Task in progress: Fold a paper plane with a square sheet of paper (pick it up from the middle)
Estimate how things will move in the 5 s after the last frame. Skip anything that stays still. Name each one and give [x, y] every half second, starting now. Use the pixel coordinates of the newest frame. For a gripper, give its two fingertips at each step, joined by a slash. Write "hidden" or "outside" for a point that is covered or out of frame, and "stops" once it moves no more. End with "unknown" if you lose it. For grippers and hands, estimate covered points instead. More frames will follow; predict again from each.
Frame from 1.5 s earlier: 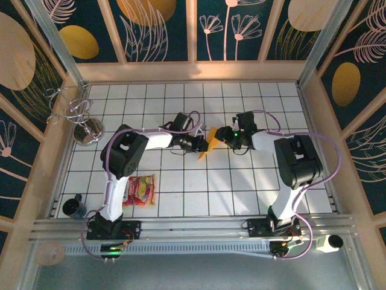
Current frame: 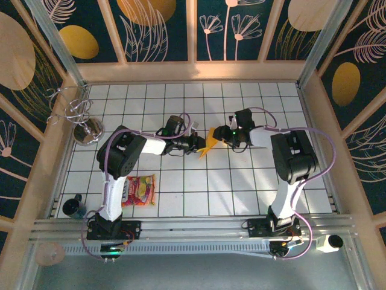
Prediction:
robot's left gripper: [208, 146]/[208, 146] [203, 149]/[206, 147] [196, 143]/[203, 141] [199, 144]/[209, 143] [200, 148]/[207, 148] [200, 148]/[204, 148] [198, 148]/[207, 149] [198, 148]/[205, 150] [199, 149]/[202, 150] stops

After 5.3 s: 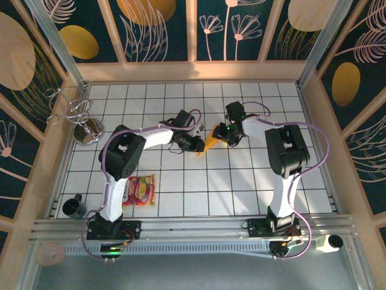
robot's left gripper: [201, 150]/[203, 150] [200, 150]/[203, 150] [200, 150]/[203, 150] [200, 150]/[202, 150] [200, 150]/[202, 150] [200, 150]/[202, 150] [200, 150]/[202, 150] [200, 150]/[202, 150] [200, 150]/[202, 150] [199, 136]/[202, 136] [205, 144]/[206, 144]
robot's right gripper: [215, 138]/[222, 141] [217, 139]/[222, 141] [217, 139]/[222, 141] [216, 137]/[222, 140] [207, 130]/[210, 131] [209, 136]/[211, 136] [211, 136]/[212, 137] [213, 138]/[214, 139] [213, 138]/[214, 139] [211, 137]/[213, 138] [208, 137]/[209, 138]

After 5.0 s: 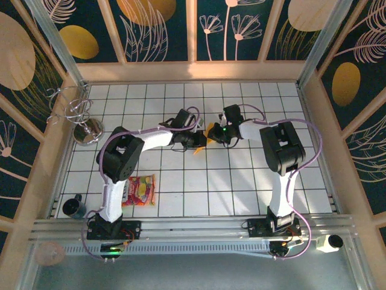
orange folded paper: [208, 137] [207, 137] [206, 138] [205, 139] [203, 139] [202, 140] stops
robot's left gripper: [205, 144]/[206, 144] [206, 144]/[207, 144] [205, 146]/[205, 146] [198, 153]/[199, 153] [188, 161]/[188, 161] [194, 152]/[194, 152] [192, 151]/[192, 151] [191, 152]/[191, 152] [195, 144]/[196, 144] stops
robot's right gripper: [208, 137]/[209, 138] [207, 138]/[209, 138] [206, 138]/[208, 139] [206, 139]/[207, 139] [204, 141]/[205, 141] [200, 142]/[201, 142] [199, 140]/[200, 141] [201, 133]/[202, 133] [202, 132]/[203, 133] [202, 131]/[203, 132] [202, 138]/[202, 138]

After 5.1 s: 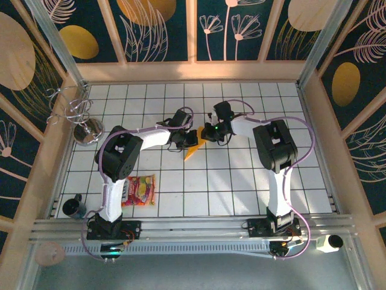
orange folded paper: [199, 140] [200, 139] [199, 139] [199, 139] [198, 140] [200, 141] [204, 144] [206, 143] [202, 139] [207, 148] [209, 150]
robot's left gripper: [195, 143]/[195, 143] [195, 144]/[195, 144] [195, 138]/[199, 137] [175, 140]/[183, 137] [167, 140]/[178, 136] [166, 141]/[179, 136] [165, 138]/[179, 133] [165, 139]/[179, 134] [161, 137]/[175, 131] [165, 141]/[177, 135] [165, 140]/[178, 134]
robot's right gripper: [201, 138]/[202, 138] [216, 128]/[217, 128] [216, 120]/[219, 121] [196, 131]/[207, 135] [196, 134]/[206, 139] [200, 137]/[205, 139] [203, 139]/[207, 142] [207, 140]/[207, 140] [202, 132]/[203, 132] [210, 147]/[212, 148] [213, 150]/[217, 152]

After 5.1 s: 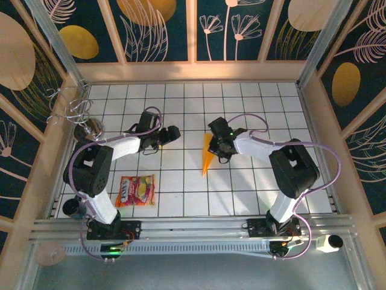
orange folded paper: [209, 150] [200, 140] [184, 127] [192, 138] [195, 140] [195, 140] [195, 140] [195, 140] [195, 140] [193, 133] [189, 126]
robot's left gripper: [165, 140]/[178, 134] [160, 137]/[173, 130] [149, 132]/[160, 124] [171, 136]/[179, 131] [186, 136]/[192, 132] [189, 140]/[196, 136] [189, 146]/[197, 142] [192, 148]/[200, 145] [192, 148]/[196, 147] [193, 145]/[193, 145] [181, 124]/[182, 124]
robot's right gripper: [214, 150]/[216, 151] [206, 135]/[206, 135] [191, 127]/[191, 127] [200, 137]/[200, 137] [202, 138]/[202, 138] [202, 138]/[202, 138] [202, 139]/[202, 139] [202, 138]/[202, 139] [202, 138]/[202, 139] [203, 137]/[206, 139] [214, 121]/[221, 125]

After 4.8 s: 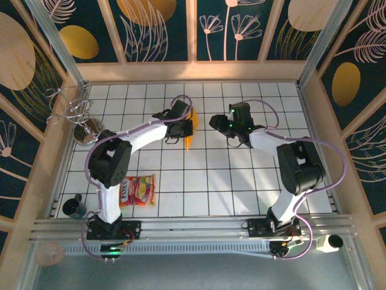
orange folded paper: [190, 126] [187, 126] [184, 126] [182, 125] [184, 119] [184, 117] stops
robot's left gripper: [186, 132]/[187, 132] [178, 128]/[179, 128] [175, 130]/[182, 130] [174, 131]/[183, 131] [174, 126]/[184, 125] [176, 123]/[186, 122] [177, 120]/[188, 118] [173, 114]/[186, 112] [126, 121]/[148, 114] [94, 137]/[115, 127] [99, 137]/[120, 131]
robot's right gripper: [211, 122]/[218, 126] [215, 122]/[222, 126] [215, 122]/[223, 126] [215, 123]/[222, 128] [215, 124]/[222, 128] [215, 124]/[222, 128] [215, 124]/[222, 128] [216, 121]/[225, 126] [253, 104]/[272, 114] [276, 121]/[295, 132] [269, 127]/[289, 134]

